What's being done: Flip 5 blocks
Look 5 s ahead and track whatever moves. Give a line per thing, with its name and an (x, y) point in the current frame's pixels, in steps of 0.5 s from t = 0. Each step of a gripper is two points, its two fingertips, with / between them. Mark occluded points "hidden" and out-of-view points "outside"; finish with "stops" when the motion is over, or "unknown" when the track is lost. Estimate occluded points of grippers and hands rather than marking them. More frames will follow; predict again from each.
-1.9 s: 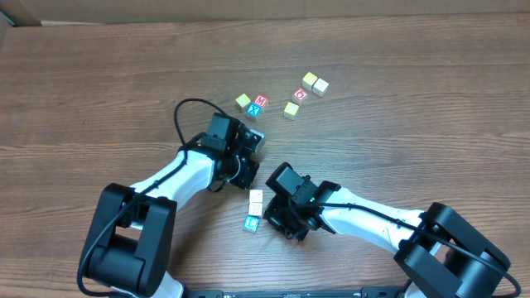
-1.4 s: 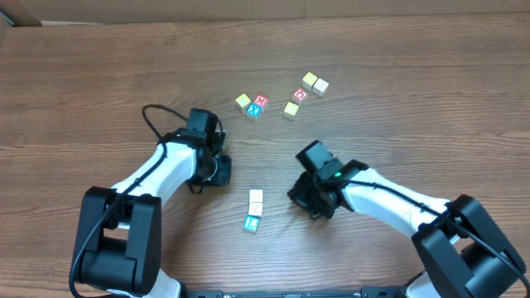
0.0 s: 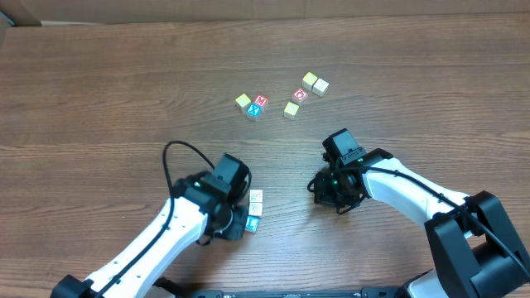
robot's left gripper: (231, 230)/(231, 230) (232, 234)/(232, 234) (234, 232)/(234, 232) (235, 227)/(235, 227) (238, 225)/(238, 225) (242, 224)/(242, 224) (238, 230)/(238, 230) (220, 221)/(220, 221) stops
robot's right gripper: (320, 200)/(321, 200) (319, 200)/(319, 200) (317, 201)/(317, 201) (317, 202)/(317, 202) (318, 203)/(318, 203) (317, 203)/(318, 203) (318, 204)/(318, 204) (297, 218)/(297, 218) (270, 231)/(270, 231) (265, 230)/(265, 230) (265, 227)/(265, 227)

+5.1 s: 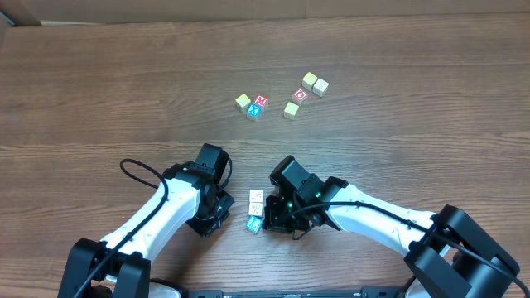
robot's left gripper: (219, 221)/(219, 221) (219, 221)/(219, 221) (219, 221)/(219, 221) (219, 221)/(219, 221) (227, 225)/(227, 225) (234, 235)/(234, 235) (238, 229)/(239, 229) (242, 230)/(243, 229) (244, 231)/(244, 231) (240, 226)/(240, 226) (220, 189)/(221, 189)
robot's right gripper: (265, 226)/(265, 226) (267, 226)/(267, 226) (265, 223)/(265, 223) (264, 221)/(264, 221) (278, 210)/(278, 210) (293, 205)/(293, 205) (293, 206)/(293, 206) (293, 207)/(293, 207) (295, 208)/(295, 208) (296, 209)/(296, 209) (315, 211)/(315, 211)

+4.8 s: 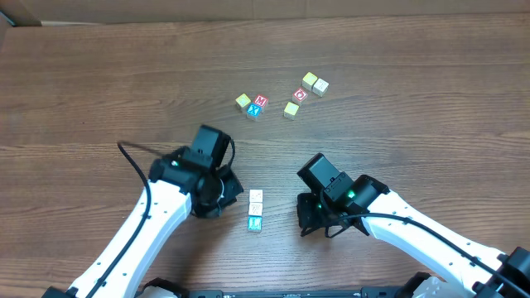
robot's left gripper: (230, 197)/(230, 197) (212, 179)/(214, 179) (199, 196)/(207, 198) (131, 238)/(139, 236) (126, 227)/(137, 227) (94, 225)/(154, 226) stops
robot's right gripper: (307, 215)/(307, 215) (326, 195)/(326, 195) (331, 163)/(333, 163) (333, 163)/(336, 163) (332, 163)/(336, 163) (320, 159)/(343, 159) (309, 158)/(352, 159) (307, 158)/(354, 159) (307, 158)/(354, 159) (307, 158)/(354, 159) (300, 164)/(347, 164)

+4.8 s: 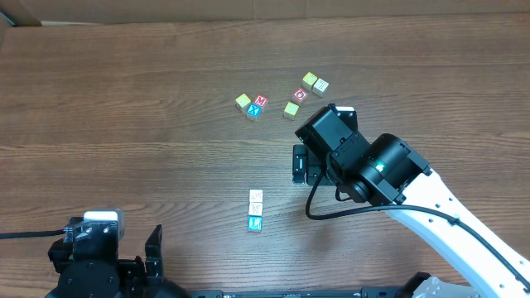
robot's right gripper: (302, 162)/(350, 163) (300, 159)/(347, 160) (284, 116)/(332, 111) (365, 100)/(413, 102) (394, 156)/(435, 155) (392, 162)/(430, 160) (384, 168)/(423, 167) stops

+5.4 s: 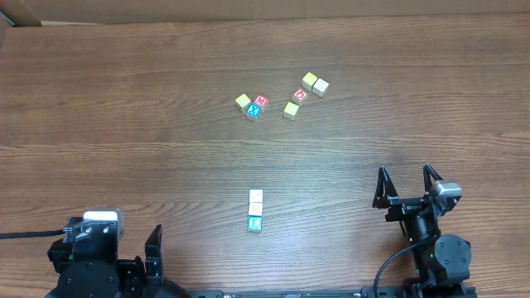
robot's left gripper: (93, 226)/(153, 227) (65, 201)/(123, 179) (114, 175)/(163, 168) (134, 172)/(178, 168) (125, 169)/(169, 163) (128, 175)/(172, 167) (133, 180)/(177, 172) stops

